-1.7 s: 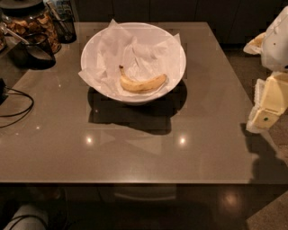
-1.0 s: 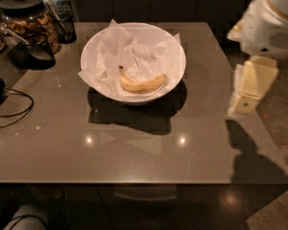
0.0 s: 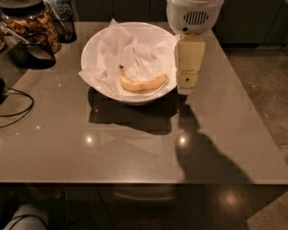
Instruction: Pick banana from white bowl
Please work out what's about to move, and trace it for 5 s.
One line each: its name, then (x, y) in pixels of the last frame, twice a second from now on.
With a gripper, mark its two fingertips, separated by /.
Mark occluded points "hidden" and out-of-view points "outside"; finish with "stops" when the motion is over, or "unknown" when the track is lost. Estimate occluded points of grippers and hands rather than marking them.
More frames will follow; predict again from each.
robot gripper: (184, 92)/(184, 22) (174, 86)/(173, 22) (165, 81)/(165, 21) (159, 76)/(159, 21) (153, 72)/(154, 22) (150, 75)/(150, 29) (147, 79)/(146, 36) (146, 82)/(144, 40) (147, 85)/(144, 43) (147, 86)/(143, 45) (147, 87)/(143, 46)

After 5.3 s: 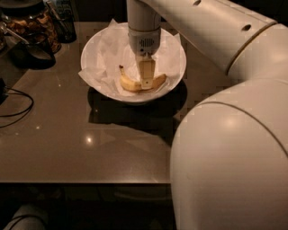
yellow banana: (141, 84) (141, 84) (141, 84) (141, 84) (141, 84) (140, 84) (139, 85) (137, 82) (135, 75) (128, 61) (128, 60)
robot gripper: (147, 88)/(143, 48) (146, 91)/(142, 51) (145, 92)/(140, 53) (144, 93)/(139, 55) (144, 94)/(140, 57) (143, 93)/(140, 73) (143, 93)/(141, 84) (142, 90)/(140, 81) (139, 84)/(137, 74) (132, 72)/(131, 61) (131, 70)/(130, 60)

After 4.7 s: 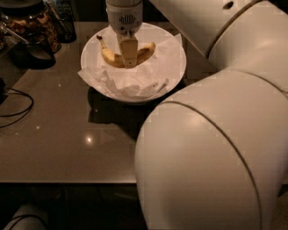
yellow banana: (126, 57) (129, 61) (131, 65) (133, 68) (138, 72) (143, 81) (145, 85) (147, 88) (150, 97) (154, 108) (157, 119)
robot gripper: (130, 67)/(129, 57) (132, 72)/(131, 61) (133, 76)/(133, 65) (135, 79)/(134, 69) (139, 84)/(140, 73) (144, 94)/(145, 82) (146, 98)/(147, 86) (146, 102)/(148, 89) (148, 111)/(150, 98) (149, 122)/(153, 109) (151, 133)/(155, 119)

